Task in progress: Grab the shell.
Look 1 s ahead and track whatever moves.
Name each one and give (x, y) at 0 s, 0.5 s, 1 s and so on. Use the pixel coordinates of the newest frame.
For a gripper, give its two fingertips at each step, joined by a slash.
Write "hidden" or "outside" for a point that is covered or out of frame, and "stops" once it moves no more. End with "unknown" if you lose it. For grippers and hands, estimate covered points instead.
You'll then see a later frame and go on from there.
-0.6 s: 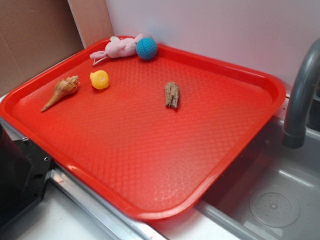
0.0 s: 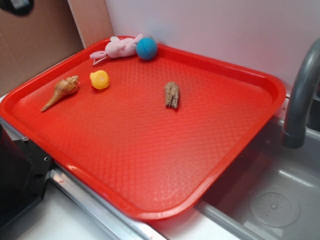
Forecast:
black robot gripper: (0, 2)/(20, 14) (19, 59)/(46, 70) (47, 87)/(70, 101)

